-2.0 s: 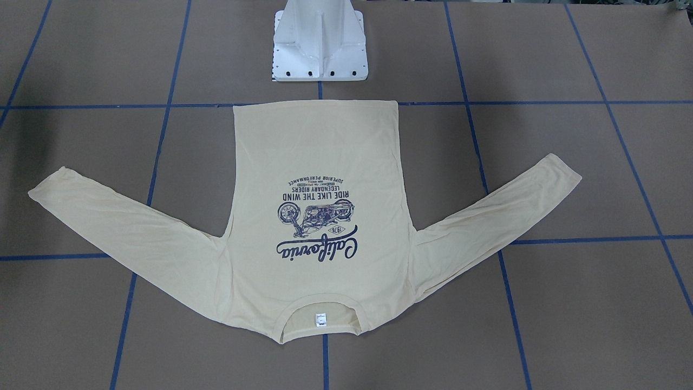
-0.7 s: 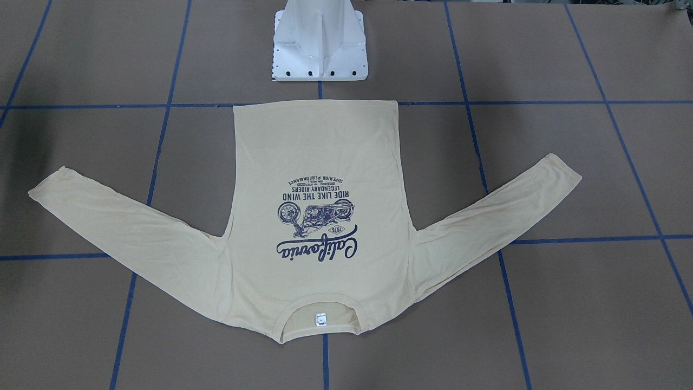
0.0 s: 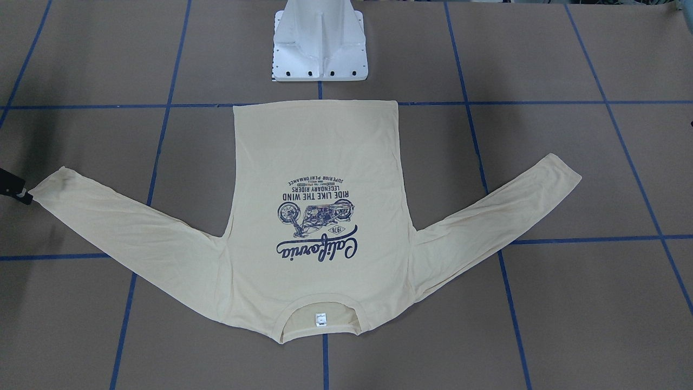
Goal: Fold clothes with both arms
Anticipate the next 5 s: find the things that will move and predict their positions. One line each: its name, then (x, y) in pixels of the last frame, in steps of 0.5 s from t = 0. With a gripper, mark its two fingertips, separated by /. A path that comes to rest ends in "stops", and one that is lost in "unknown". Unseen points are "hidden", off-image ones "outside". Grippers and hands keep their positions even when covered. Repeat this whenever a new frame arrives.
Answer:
cream long-sleeve printed shirt: (310, 225) (310, 225) (310, 225) (310, 225) (310, 225) (312, 226) (314, 226) (317, 226) (329, 226) (336, 226) (343, 225)
robot's left gripper: outside outside/(692, 127) outside/(688, 126) outside/(686, 124) outside/(684, 123) outside/(683, 122) outside/(683, 122) outside/(681, 120) stops
robot's right gripper: (29, 205)/outside (40, 192)/(7, 196) (49, 196)/(18, 198) (48, 197)/(24, 198) (48, 194)/(24, 196) (44, 194)/(32, 194) (42, 192)/(42, 192) (94, 203)/(93, 203) (253, 207)/(252, 207) (359, 206)/(358, 206) (404, 225)/(403, 225)

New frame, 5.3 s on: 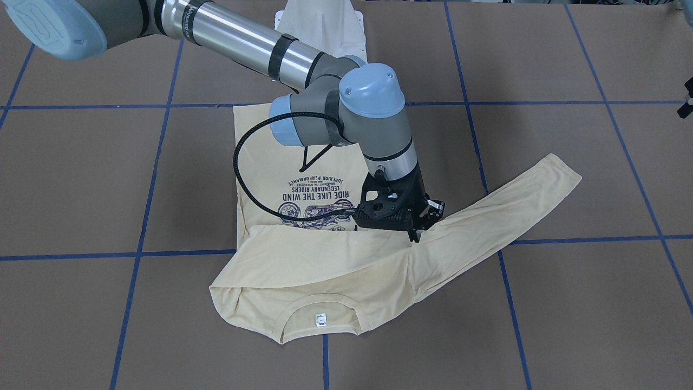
robot's left gripper: outside/(680, 115) outside/(670, 117) (651, 137)/(615, 127) (619, 151)/(585, 145) (603, 167)/(577, 162) (592, 177)/(570, 173) (581, 176)/(564, 173) (581, 176)/(564, 173) (582, 176)/(566, 173) (582, 177)/(568, 174) (571, 174)/(570, 174)
robot's right gripper: (414, 237)/(414, 237) (445, 242)/(428, 240) (457, 236)/(410, 229) (399, 221)/(357, 214) (389, 221)/(347, 214) (390, 220)/(348, 214) (335, 207)/(297, 202) (244, 212)/(209, 203) (202, 206)/(167, 199) (202, 206)/(167, 200) (190, 203)/(156, 197)

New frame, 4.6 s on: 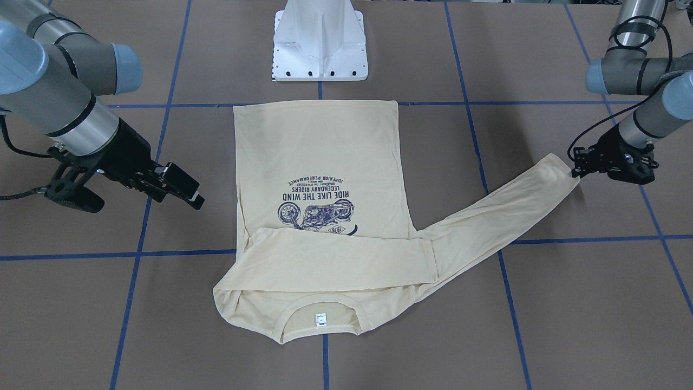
cream long-sleeve printed shirt: (346, 224) (341, 225) (335, 225) (328, 225) (323, 225) stops
robot's left gripper: (579, 176)/(569, 175) (566, 171)/(566, 171) (487, 172)/(487, 172) (354, 193)/(354, 193) (267, 229)/(267, 229) (247, 243)/(246, 243) (240, 247)/(239, 247) (241, 242)/(220, 247) (272, 211)/(234, 216) (344, 187)/(309, 185) (353, 185)/(318, 183)
robot's right gripper: (202, 206)/(167, 200) (182, 203)/(148, 196) (110, 205)/(75, 199) (19, 215)/outside outside outside outside outside (109, 198)/(77, 192) (219, 144)/(194, 135) (245, 118)/(222, 107)

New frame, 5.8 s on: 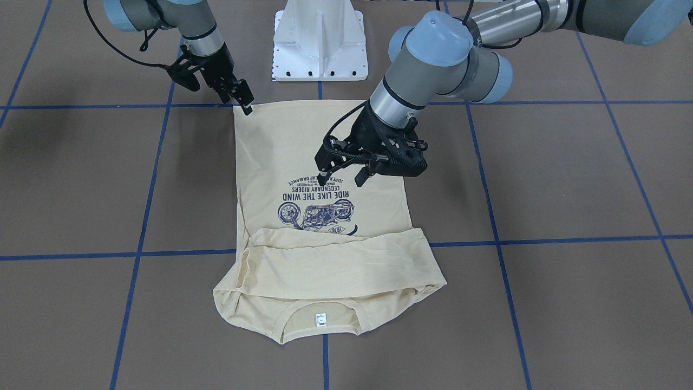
robot's left gripper: (355, 185)/(320, 184) (356, 186)/(322, 185) (358, 187)/(323, 185) (358, 187)/(324, 185) (360, 187)/(326, 186) (384, 183)/(354, 186) (409, 140)/(385, 146) (401, 114)/(381, 121) (399, 104)/(382, 110) (399, 104)/(385, 109) (395, 106)/(393, 107)
robot's right gripper: (249, 114)/(228, 103) (248, 112)/(229, 102) (248, 112)/(230, 103) (246, 112)/(232, 105) (238, 111)/(238, 110) (235, 109)/(235, 109) stops

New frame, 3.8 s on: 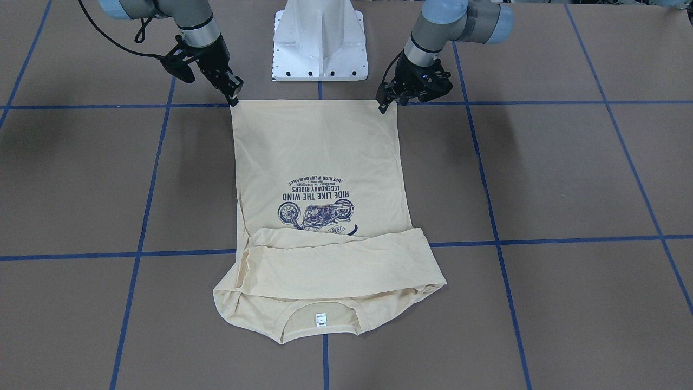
cream long-sleeve printed shirt: (322, 224) (322, 224) (322, 224) (320, 216) (319, 205) (318, 201) (318, 201) (319, 208) (320, 222) (321, 228) (321, 228)
robot's left gripper: (399, 106)/(381, 112) (399, 103)/(384, 109) (398, 106)/(389, 109) (394, 102)/(394, 102) (392, 86)/(392, 86) (388, 61)/(388, 61) (390, 64)/(390, 64) (413, 138)/(413, 138) (432, 199)/(432, 199) (433, 234)/(433, 234) (435, 253)/(435, 253)
robot's right gripper: (235, 105)/(234, 104) (235, 105)/(235, 104) (233, 105)/(233, 105) (233, 105)/(233, 105) (230, 89)/(230, 89) (230, 64)/(230, 64) (222, 75)/(221, 75) (220, 133)/(220, 133) (198, 197)/(197, 197) (212, 251)/(212, 250) (218, 267)/(218, 267)

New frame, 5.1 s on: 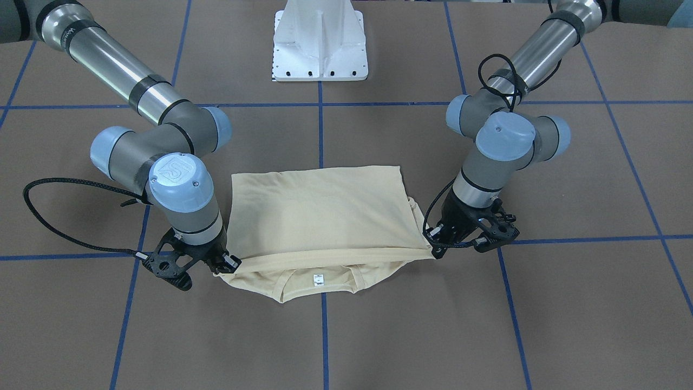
cream long-sleeve printed shirt: (322, 229) (322, 229) (322, 229) (322, 229) (322, 229) (322, 229) (322, 229) (322, 229) (322, 229) (319, 227) (306, 212)
robot's left gripper: (436, 256)/(436, 256) (436, 259)/(436, 259) (436, 257)/(431, 259) (435, 250)/(421, 254) (433, 238)/(419, 241) (434, 235)/(421, 237) (431, 230)/(418, 232) (432, 230)/(419, 232) (432, 230)/(419, 232) (432, 230)/(419, 232) (430, 222)/(418, 224)
robot's right gripper: (219, 269)/(218, 269) (222, 273)/(218, 270) (236, 282)/(217, 270) (246, 284)/(212, 263) (235, 225)/(208, 205) (238, 191)/(219, 174) (240, 187)/(223, 171) (245, 184)/(231, 171) (240, 180)/(236, 176) (236, 176)/(235, 175) (222, 136)/(221, 136)

